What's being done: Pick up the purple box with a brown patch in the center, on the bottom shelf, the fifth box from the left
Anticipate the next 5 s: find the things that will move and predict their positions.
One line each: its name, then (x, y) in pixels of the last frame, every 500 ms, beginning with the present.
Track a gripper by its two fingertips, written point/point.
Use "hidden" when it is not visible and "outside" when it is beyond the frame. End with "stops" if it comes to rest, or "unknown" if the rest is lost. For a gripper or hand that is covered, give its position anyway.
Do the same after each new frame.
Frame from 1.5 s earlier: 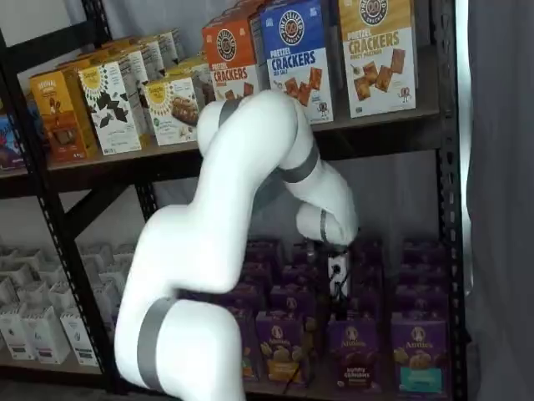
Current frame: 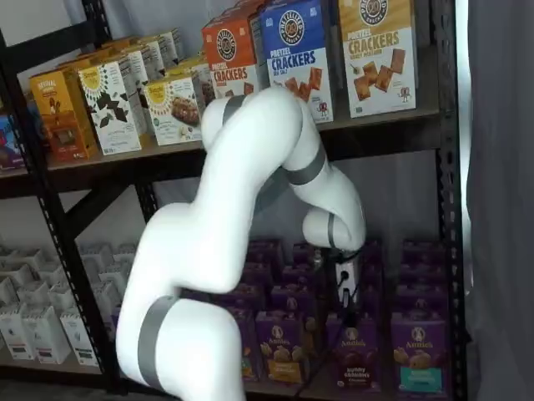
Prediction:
gripper: (350, 323)/(352, 295) (351, 328)/(354, 301) (351, 331)/(354, 304) (352, 335)/(354, 308) (353, 338)/(355, 312) (353, 339)/(355, 317) (351, 337)/(353, 321) (351, 337)/(352, 323) (351, 337)/(352, 326) (348, 336)/(349, 325) (344, 336)/(345, 325)

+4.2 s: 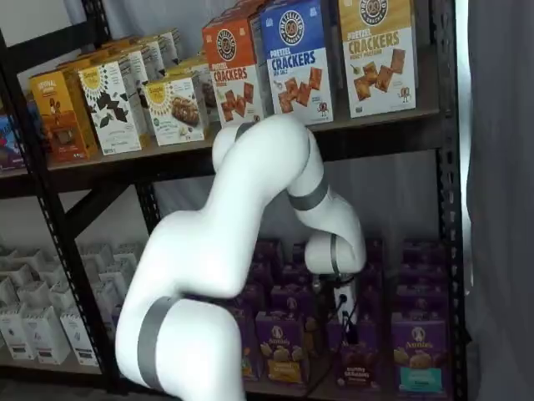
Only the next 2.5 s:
purple Annie's Bunny Grahams box with brown patch: (354, 352) (349, 353) (345, 355) (335, 359) (320, 364) (308, 366)
gripper: (351, 337)/(352, 326) (347, 335)/(348, 324) (342, 336)/(343, 325) (334, 342)/(335, 331) (317, 349)/(319, 338) (304, 349)/(307, 337)

